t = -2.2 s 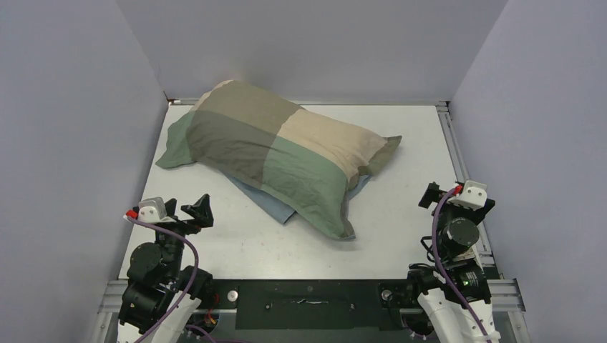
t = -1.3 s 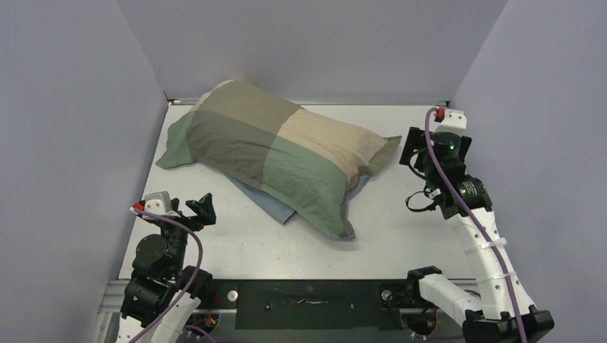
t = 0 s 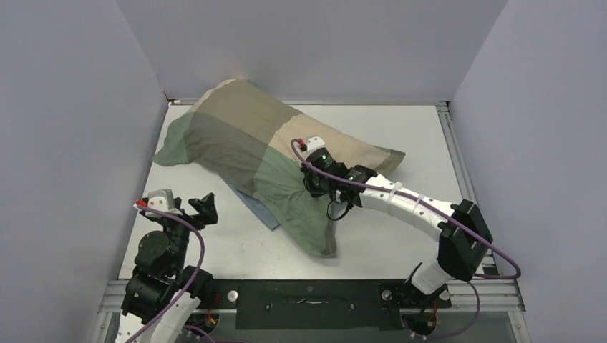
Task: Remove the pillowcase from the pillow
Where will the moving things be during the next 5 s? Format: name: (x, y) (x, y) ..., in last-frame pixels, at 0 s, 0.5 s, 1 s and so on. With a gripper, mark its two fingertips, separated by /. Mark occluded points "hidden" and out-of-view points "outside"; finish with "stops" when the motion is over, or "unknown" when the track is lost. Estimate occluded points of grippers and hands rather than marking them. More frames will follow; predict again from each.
patchwork and blue pillowcase: (273, 159) (271, 176) (277, 188) (280, 194) (279, 195) (288, 184) (307, 154) (293, 159) (285, 171) (287, 179) (279, 176)
robot's left gripper: (181, 198)/(211, 193) (194, 197)/(223, 195) (201, 183)/(230, 175) (209, 182)/(237, 172) (228, 189)/(252, 179) (246, 186)/(265, 176) (287, 162)/(304, 155) (278, 190)/(294, 181) (230, 186)/(251, 176) (226, 190)/(250, 179) (226, 191)/(252, 184)
robot's right gripper: (307, 186)/(308, 186) (277, 230)/(279, 228) (317, 154)/(339, 151) (315, 148)/(330, 154) (293, 163)/(301, 169) (294, 155)/(295, 155) (288, 125)/(289, 124) (280, 169)/(281, 169) (295, 170)/(315, 160) (347, 182)/(371, 180) (322, 202)/(344, 198)

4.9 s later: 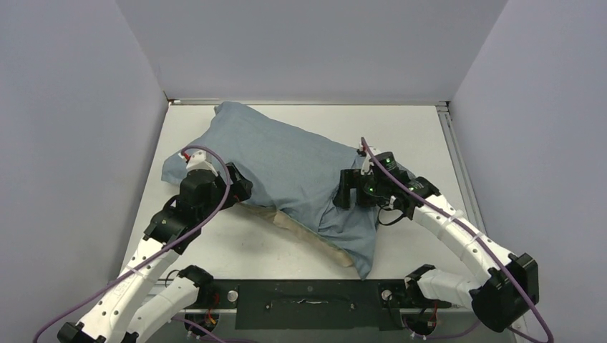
patchwork and blue pillowcase: (287, 180) (254, 164) (251, 163) (251, 163) (252, 164) (254, 165) (259, 168) (262, 171) stops
robot's left gripper: (225, 193)/(251, 184) (231, 190)/(256, 185) (245, 174)/(271, 177) (256, 171)/(283, 178) (268, 168)/(295, 176) (280, 162)/(307, 172) (273, 172)/(300, 178) (270, 177)/(297, 180) (264, 184)/(291, 185) (262, 186)/(289, 187) (259, 191)/(286, 190)
robot's right gripper: (333, 202)/(356, 200) (293, 181)/(315, 176) (308, 175)/(333, 170) (301, 173)/(324, 172) (323, 184)/(323, 184) (334, 191)/(334, 191) (350, 199)/(350, 199) (358, 209)/(362, 209) (324, 161)/(342, 158) (315, 166)/(325, 163) (366, 169)/(366, 169)

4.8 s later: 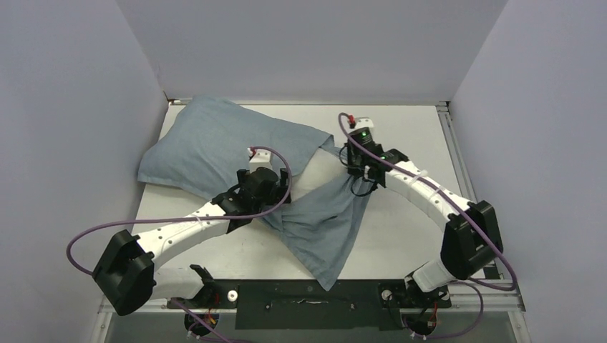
robot's left gripper: (260, 189)/(287, 189) (258, 193)/(285, 192) (271, 176)/(301, 182) (309, 170)/(338, 182) (320, 182)/(344, 195) (327, 189)/(327, 189) (317, 189)/(317, 189) (294, 176)/(295, 177) (290, 160)/(291, 160) (302, 148)/(302, 148) (304, 149)/(305, 149)
robot's right gripper: (351, 165)/(352, 165) (359, 193)/(359, 193) (349, 193)/(350, 193) (348, 195)/(348, 195) (349, 199)/(349, 199) (350, 202)/(350, 202) (349, 184)/(349, 184) (349, 166)/(350, 166) (348, 171)/(349, 171) (330, 167)/(344, 163) (292, 184)/(307, 175)

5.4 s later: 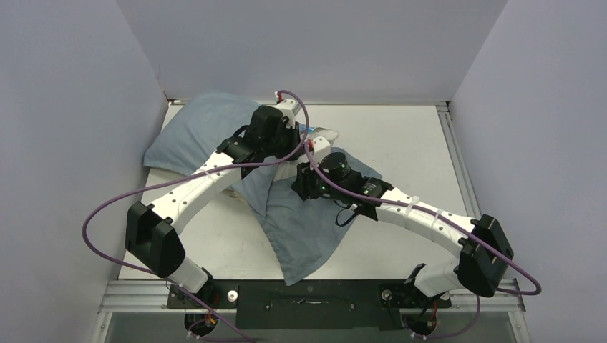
patchwork and blue pillowcase: (257, 175) (254, 170) (252, 168) (251, 169) (250, 171) (249, 174) (248, 176) (245, 173) (243, 170) stops
robot's left gripper: (304, 150)/(304, 150) (304, 141)/(304, 141) (299, 120)/(299, 120) (292, 111)/(292, 111) (289, 116)/(290, 116) (297, 135)/(297, 135) (308, 137)/(309, 137) (297, 131)/(309, 130) (247, 180)/(264, 178) (255, 211)/(265, 206) (258, 198)/(264, 194)
robot's right gripper: (292, 186)/(299, 182) (298, 192)/(298, 192) (312, 213)/(312, 212) (320, 221)/(321, 221) (327, 207)/(338, 205) (317, 186)/(338, 180) (297, 204)/(316, 201) (302, 204)/(303, 203) (303, 191)/(304, 191) stops

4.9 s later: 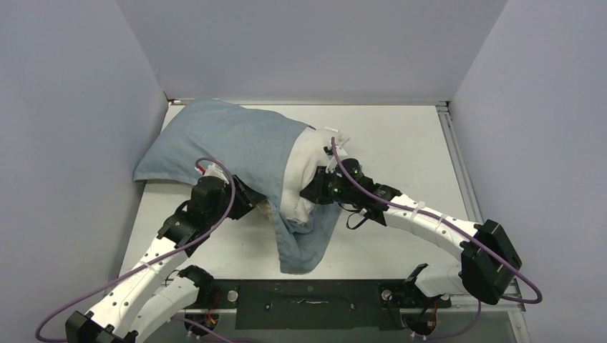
patchwork and blue pillowcase: (242, 169) (242, 169) (244, 169) (243, 170) (240, 173) (244, 171) (243, 171) (238, 171) (232, 172) (232, 170) (232, 176)
white pillow: (251, 160) (252, 160) (259, 160) (276, 160) (284, 166) (288, 176) (289, 178) (279, 184) (266, 191) (265, 191) (274, 191)
robot's left gripper: (258, 201)/(265, 197) (260, 200)/(266, 195) (263, 202)/(263, 202) (234, 183)/(234, 183) (213, 181)/(213, 181) (209, 185)/(211, 184) (214, 186)/(234, 184) (236, 155)/(258, 159) (289, 134)/(308, 145) (300, 153)/(314, 162) (306, 148)/(306, 148)
robot's right gripper: (301, 193)/(302, 193) (303, 193)/(303, 193) (310, 192)/(311, 192) (336, 181)/(337, 181) (341, 190)/(342, 189) (337, 182)/(355, 177) (343, 145)/(366, 145) (336, 173)/(340, 173) (320, 181)/(321, 181) (317, 180)/(317, 180) (322, 176)/(323, 176)

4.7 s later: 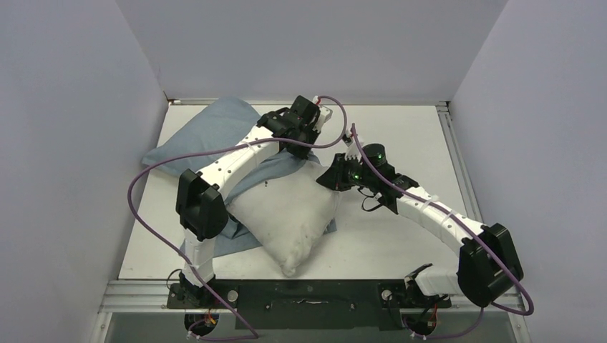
patchwork and blue pillowcase: (232, 170) (231, 180) (232, 186) (234, 185) (235, 184) (235, 184) (236, 182) (241, 183) (252, 184) (264, 182) (265, 178)
white pillow: (265, 191) (281, 191) (291, 196) (294, 200) (295, 201) (295, 201) (296, 195) (301, 185) (308, 179) (312, 192) (315, 205)
robot's left gripper: (306, 156)/(306, 156) (293, 126)/(293, 126) (256, 123)/(256, 123) (253, 121)/(270, 120) (220, 163)/(243, 161) (212, 200)/(236, 195) (230, 205)/(251, 199) (255, 203)/(260, 202) (237, 188)/(237, 188) (225, 187)/(225, 186) (206, 187)/(224, 182)
robot's right gripper: (316, 181)/(317, 181) (328, 180)/(329, 179) (349, 195)/(349, 195) (350, 188)/(362, 186) (316, 193)/(341, 178) (285, 238)/(300, 213) (297, 216)/(298, 215) (302, 202)/(303, 201) (329, 175)/(330, 174) (337, 203)/(338, 202) (318, 185)/(334, 175)

